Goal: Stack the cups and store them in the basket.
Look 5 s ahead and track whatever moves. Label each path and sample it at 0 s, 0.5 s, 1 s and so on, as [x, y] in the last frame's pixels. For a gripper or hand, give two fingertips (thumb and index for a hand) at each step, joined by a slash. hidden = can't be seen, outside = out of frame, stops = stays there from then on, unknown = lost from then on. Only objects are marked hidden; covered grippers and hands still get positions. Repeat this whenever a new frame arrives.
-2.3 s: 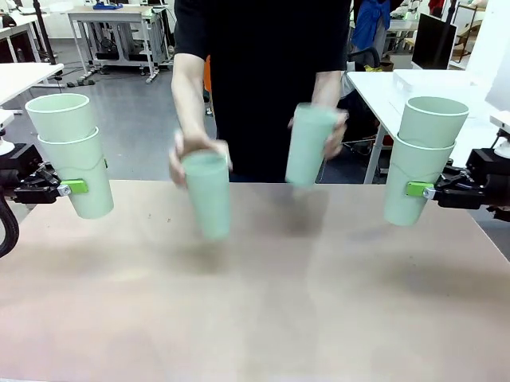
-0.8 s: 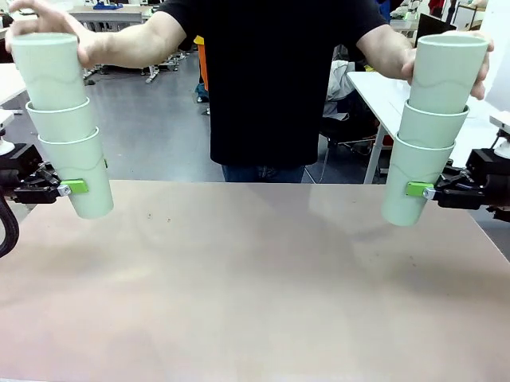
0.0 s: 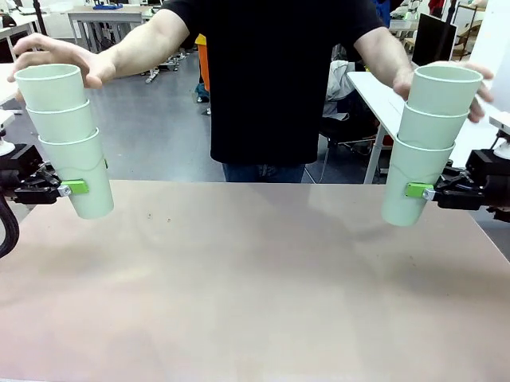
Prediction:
hand on the left: [93, 84]/[14, 49] [194, 132]/[174, 126] [211, 164]/[204, 165] [209, 177]/[204, 179] [214, 175]/[209, 178] [213, 172]/[208, 175] [224, 177]/[219, 180] [255, 179]/[250, 182] [292, 174]/[287, 176] [320, 156]/[315, 159] [346, 140]/[341, 145]
hand on the right: [401, 93]/[492, 76] [346, 158]/[365, 154] [323, 174]/[327, 177] [313, 172]/[315, 176] [306, 173]/[309, 176] [304, 173]/[307, 177] [308, 162]/[311, 165] [308, 141]/[312, 144] outside outside outside

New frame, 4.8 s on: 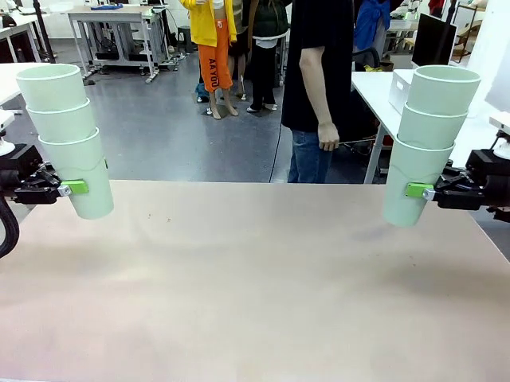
white plastic basket: [434, 95] [435, 95] [436, 94] [426, 86] [406, 72] [401, 71] [396, 70] [390, 69] [371, 89] [338, 110] [303, 121]
hand on the left: [337, 146]/[331, 150] [359, 132]/[354, 137] [380, 118]/[377, 124] [408, 96]/[409, 105] [427, 62]/[426, 72] [415, 59]/[415, 69] [402, 56]/[405, 66] [390, 53]/[394, 64] [342, 72]/[350, 85] [284, 90]/[290, 106] [233, 96]/[236, 113]
hand on the right: outside outside [393, 98]/[406, 76] [384, 77]/[391, 70] [370, 53]/[376, 49] [374, 49]/[383, 47] [379, 46]/[389, 44] [383, 43]/[396, 41] [386, 56]/[397, 59] [376, 75]/[373, 88] [357, 85]/[355, 99]

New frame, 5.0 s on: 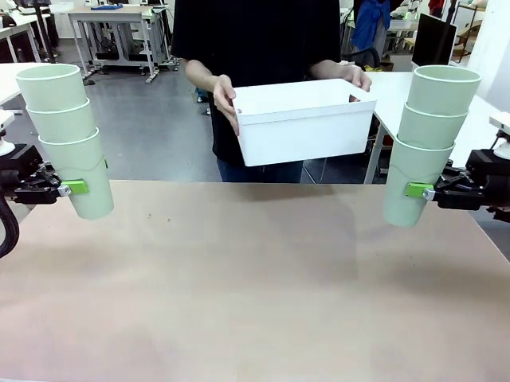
light green cup: [61, 110] [61, 110] [61, 110] [61, 110] [61, 110] [61, 110] [61, 110] [61, 110] [59, 104] [68, 60] [128, 19]
light green cup: [70, 141] [70, 141] [70, 141] [70, 141] [70, 141] [70, 141] [70, 141] [70, 141] [68, 135] [75, 96] [124, 56]
light green cup: [80, 172] [80, 172] [80, 172] [80, 172] [80, 172] [80, 172] [80, 172] [80, 172] [78, 167] [82, 131] [121, 94]
white plastic basket: [303, 121] [270, 135] [254, 165] [254, 189] stops
hand on the left: [233, 96]/[236, 113] [202, 99]/[204, 116] [177, 127]/[179, 149] [163, 148]/[169, 170] [164, 149]/[170, 171] [165, 149]/[171, 170] [165, 152]/[171, 171] [164, 159]/[172, 178] stops
hand on the right: [357, 85]/[355, 99] [339, 103]/[337, 123] [337, 127]/[335, 150] [344, 146]/[342, 172] [346, 150]/[343, 175] [346, 151]/[343, 175] [346, 150]/[343, 173] [345, 139]/[343, 165] stops
robot's left gripper: [88, 187]/[106, 165] [88, 187]/[106, 165] [88, 187]/[106, 165] [88, 187]/[106, 165] [88, 187]/[106, 165] [88, 187]/[106, 165] [88, 187]/[106, 165] [88, 187]/[106, 165] [88, 188]/[106, 165] [81, 149]/[100, 128] [127, 107]/[143, 88]

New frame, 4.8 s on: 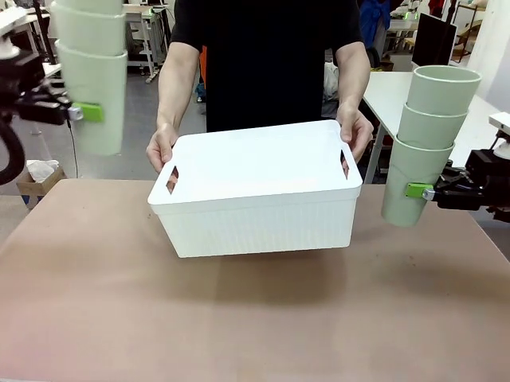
light green cup: [89, 22] [186, 14] [254, 43] [267, 83] [275, 121] [270, 148] [274, 166] [279, 177] [274, 191] [271, 199] [270, 202]
light green cup: [92, 60] [174, 49] [233, 72] [244, 103] [251, 133] [247, 155] [251, 171] [256, 181] [253, 194] [250, 201] [248, 204]
light green cup: [94, 99] [161, 87] [210, 101] [221, 124] [227, 146] [223, 162] [228, 176] [235, 184] [232, 197] [229, 204] [227, 207]
white plastic basket: [257, 189] [258, 190] [260, 191] [259, 191] [259, 191] [262, 195] [263, 197] [265, 201] [264, 204] stops
hand on the left: [167, 160]/[175, 180] [168, 161]/[176, 181] [170, 162]/[178, 181] [170, 162]/[178, 181] [170, 162]/[178, 182] [175, 169]/[183, 189] [178, 172]/[186, 191] [179, 176]/[188, 195] [180, 178]/[189, 197] [179, 177]/[187, 197] [176, 180]/[184, 198]
hand on the right: [347, 140]/[344, 165] [347, 142]/[346, 167] [348, 143]/[347, 168] [347, 144]/[346, 168] [347, 144]/[345, 169] [346, 149]/[344, 174] [346, 151]/[345, 176] [346, 157]/[346, 182] [345, 161]/[344, 185] stops
robot's left gripper: [101, 117]/[120, 99] [170, 101]/[181, 83] [218, 122]/[224, 102] [232, 146]/[236, 127] [234, 166]/[236, 147] [230, 182]/[232, 162] [236, 197]/[238, 178] [240, 204]/[241, 184] [239, 205]/[240, 183] [240, 199]/[241, 174] [246, 174]/[247, 151]

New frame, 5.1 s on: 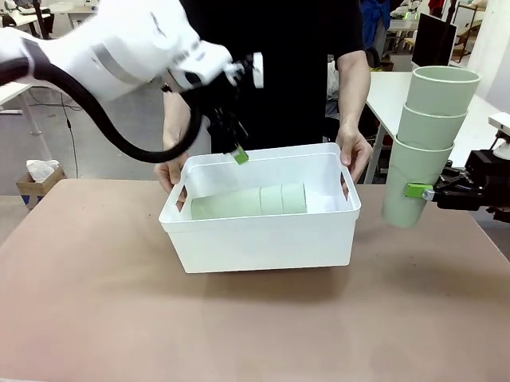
light green cup: [269, 203] [269, 208] [269, 212] [269, 215] [269, 217] [270, 216] [274, 215] [273, 213] [274, 213] [271, 215] [275, 222]
light green cup: [248, 205] [245, 210] [245, 215] [244, 217] [244, 218] [246, 219] [251, 218] [251, 217] [252, 217] [249, 218] [251, 223]
light green cup: [226, 208] [223, 213] [222, 218] [221, 220] [221, 221] [223, 222] [228, 223] stops
light green cup: [436, 114] [436, 114] [436, 114] [436, 114] [436, 114] [436, 114] [436, 114] [436, 114] [436, 112] [436, 103] [436, 98]
light green cup: [426, 146] [426, 146] [426, 146] [426, 146] [426, 146] [426, 146] [426, 146] [426, 146] [426, 144] [427, 137] [427, 133]
light green cup: [415, 178] [415, 178] [415, 178] [415, 178] [415, 178] [415, 178] [415, 178] [415, 178] [415, 177] [417, 171] [417, 168]
hand on the left: [175, 181]/[183, 198] [171, 184]/[179, 201] [168, 187]/[176, 206] [167, 189]/[175, 208] [167, 191]/[176, 210] [168, 194]/[178, 212] [172, 197]/[182, 215] [174, 196]/[183, 214] [176, 197]/[184, 216] [174, 194]/[181, 214] [175, 179]/[178, 201]
hand on the right: [346, 163]/[344, 187] [347, 166]/[345, 190] [350, 169]/[349, 194] [349, 169]/[348, 194] [348, 169]/[346, 194] [347, 166]/[346, 191] [347, 161]/[347, 186] [346, 163]/[346, 187] [346, 160]/[346, 186] [346, 165]/[345, 190] [344, 173]/[340, 197]
robot's left gripper: [245, 164]/[246, 141] [185, 120]/[197, 101] [93, 124]/[119, 103] [64, 151]/[93, 123] [62, 162]/[90, 134] stops
robot's right gripper: [393, 171]/[404, 188] [393, 171]/[404, 188] [393, 171]/[404, 188] [393, 171]/[404, 188] [393, 171]/[404, 188] [393, 171]/[404, 188] [393, 171]/[404, 188] [393, 171]/[404, 188] [393, 171]/[404, 188] [398, 159]/[408, 176] [397, 160]/[407, 178]

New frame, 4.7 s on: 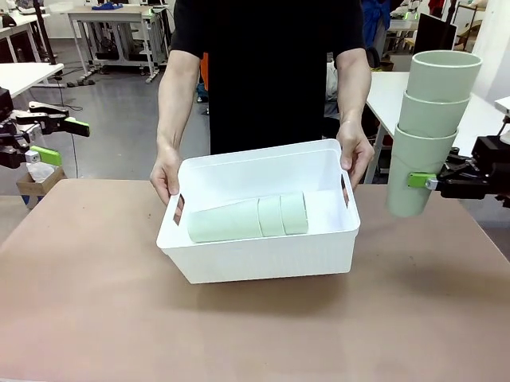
light green cup: [270, 216] [277, 226] [285, 236] [292, 242] [297, 243] [298, 244] [298, 244] [297, 243] [298, 241] [304, 243] [307, 246]
light green cup: [248, 219] [254, 225] [260, 232] [267, 236] [272, 238] [273, 238] [273, 238] [272, 237] [273, 236] [279, 237] [282, 241]
light green cup: [226, 222] [230, 225] [235, 228] [242, 231] [246, 232] [248, 233] [248, 233] [246, 232] [247, 230] [253, 232] [257, 236]
light green cup: [437, 99] [436, 98] [435, 96] [423, 80] [377, 61] [313, 71] [269, 106] [239, 147] [230, 163] [238, 176] [245, 191]
light green cup: [427, 134] [426, 132] [426, 131] [417, 117] [379, 100] [325, 105] [288, 131] [263, 163] [254, 177] [263, 188] [268, 200]
light green cup: [418, 169] [417, 167] [416, 166] [410, 154] [380, 139] [338, 139] [308, 157] [286, 181] [280, 191] [288, 200] [294, 210]
white plastic basket: [262, 212] [256, 206] [250, 200] [250, 199] [253, 201] [253, 202] [253, 202] [252, 201] [252, 200] [259, 203] [262, 207]
hand on the left: [174, 193]/[180, 213] [176, 169]/[176, 192] [178, 146]/[172, 172] [182, 136]/[174, 163] [182, 136]/[176, 163] [180, 136]/[175, 164] [178, 136]/[174, 163] [176, 135]/[173, 163] [174, 138]/[172, 164] [180, 142]/[178, 168] [182, 147]/[181, 172]
hand on the right: [346, 167]/[345, 192] [342, 177]/[337, 201] [339, 188]/[328, 210] [341, 192]/[329, 213] [344, 193]/[333, 214] [347, 193]/[335, 214] [347, 193]/[335, 213] [345, 192]/[334, 212] [346, 190]/[335, 210] [350, 191]/[338, 211] [352, 194]/[340, 214]
robot's right gripper: [397, 160]/[407, 177] [397, 160]/[407, 178] [397, 161]/[407, 178] [394, 145]/[401, 164] [366, 128]/[368, 147] [327, 130]/[322, 150] [296, 150]/[287, 170] [280, 175]/[271, 197] [275, 185]/[266, 209] [283, 194]/[275, 220] [292, 195]/[284, 223]

